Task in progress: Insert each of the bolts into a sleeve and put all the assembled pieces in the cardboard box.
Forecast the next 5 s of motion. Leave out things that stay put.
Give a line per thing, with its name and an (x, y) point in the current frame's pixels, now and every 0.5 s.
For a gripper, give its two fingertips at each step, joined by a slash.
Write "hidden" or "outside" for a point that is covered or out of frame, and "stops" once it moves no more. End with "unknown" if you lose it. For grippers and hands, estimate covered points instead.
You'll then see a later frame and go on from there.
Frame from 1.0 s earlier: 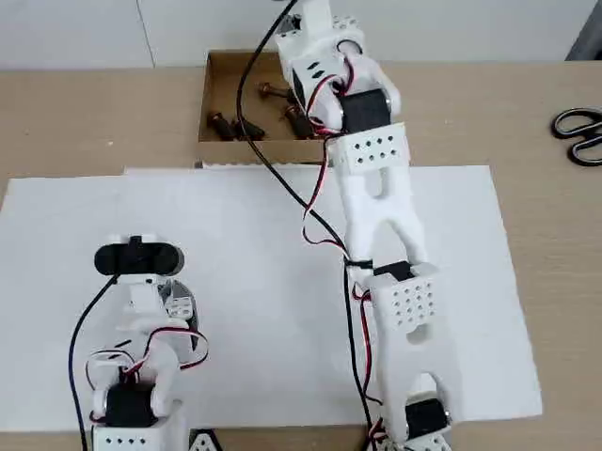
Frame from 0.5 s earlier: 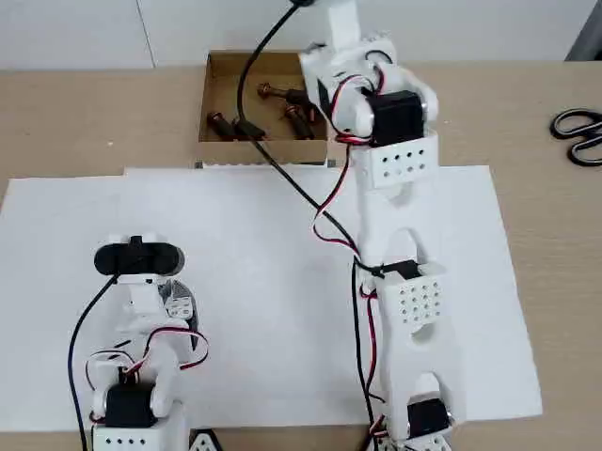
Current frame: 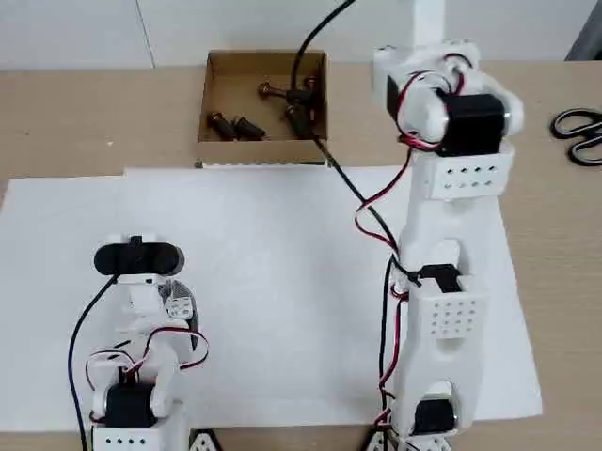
right gripper: (408, 68)/(388, 70) (436, 77)/(415, 77) (456, 154)/(435, 152) (465, 224)/(445, 221) (435, 260)/(415, 258) (423, 276)/(409, 275) (416, 285)/(406, 285) stops

